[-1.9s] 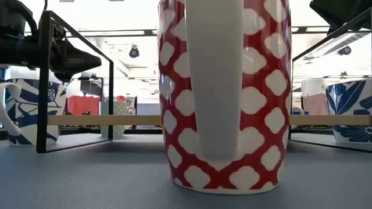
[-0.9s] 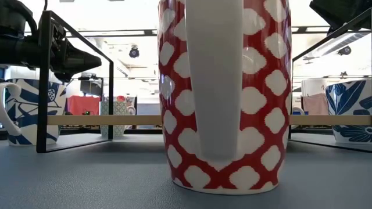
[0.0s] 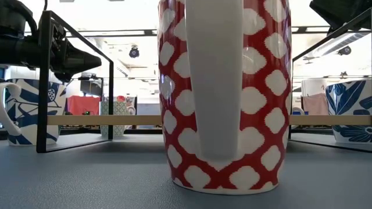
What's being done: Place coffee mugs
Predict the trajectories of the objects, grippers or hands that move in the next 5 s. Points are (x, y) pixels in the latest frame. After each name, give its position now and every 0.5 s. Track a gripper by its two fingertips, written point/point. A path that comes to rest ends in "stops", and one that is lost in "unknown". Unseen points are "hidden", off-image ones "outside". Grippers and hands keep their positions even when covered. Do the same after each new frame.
robot's right gripper: (310, 17)/(308, 19) (310, 17)/(308, 19) (310, 16)/(308, 19) (309, 16)/(307, 21) (310, 15)/(307, 20) outside/(316, 1) (304, 8)/(303, 13) (277, 3)/(278, 7) (278, 28)/(282, 33) (269, 40)/(276, 46) (259, 61)/(267, 65)

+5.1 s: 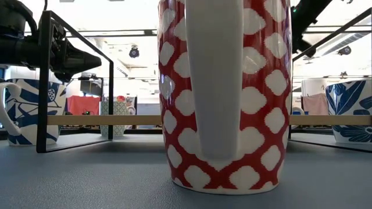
robot's right gripper: (258, 66)/(265, 71) (262, 93)/(270, 96) (264, 111)/(270, 112) (254, 99)/(260, 100) (264, 108)/(270, 108) (269, 125)/(270, 124) (254, 110)/(254, 110) (243, 90)/(243, 90) (270, 84)/(270, 84) (275, 86)/(275, 86) (277, 92)/(277, 92)

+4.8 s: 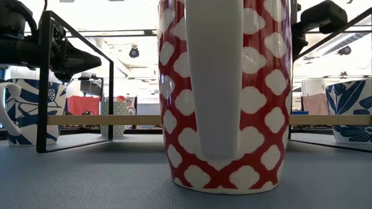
yellow mug with white handle: hidden hidden (268, 90) (269, 90) (269, 89) hidden hidden hidden (276, 89) stops
robot's right gripper: (278, 91)/(277, 91) (274, 92)/(271, 92) (264, 79)/(258, 81) (248, 70)/(249, 75) (229, 91)/(234, 93) (239, 96)/(239, 96) (268, 98)/(268, 98) (280, 98)/(280, 98) (281, 97)/(279, 98) (270, 74)/(267, 76) (267, 45)/(268, 49)

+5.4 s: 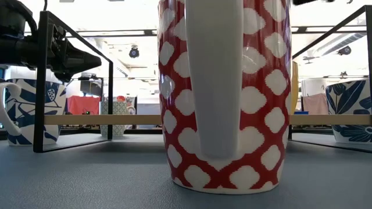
robot's right gripper: outside/(340, 10) outside outside outside outside outside outside outside outside outside outside

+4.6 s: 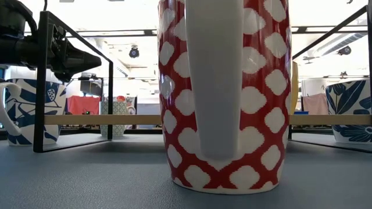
gray diamond-patterned mug: hidden hidden hidden (348, 36) (283, 51) (269, 66) (268, 70) (269, 72) (268, 73) (267, 71) (284, 70)
robot's right gripper: outside outside outside (331, 39)/(331, 39) (260, 63)/(260, 63) (256, 75)/(256, 75) (259, 77)/(259, 78) (246, 60)/(243, 63) (232, 60)/(226, 61) (231, 74)/(227, 74) (251, 72)/(250, 72)

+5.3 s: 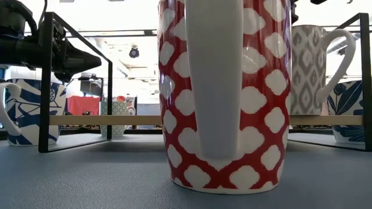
gray diamond-patterned mug: (302, 71) (319, 73) stops
robot's right gripper: (266, 74)/(266, 74) (280, 75)/(280, 75) (283, 75)/(278, 76) (277, 62)/(272, 63) (233, 34)/(230, 36) (210, 51)/(210, 54) (195, 63)/(196, 65) (198, 84)/(199, 85) (196, 111)/(197, 110) (197, 118)/(196, 117) (202, 106)/(202, 106)

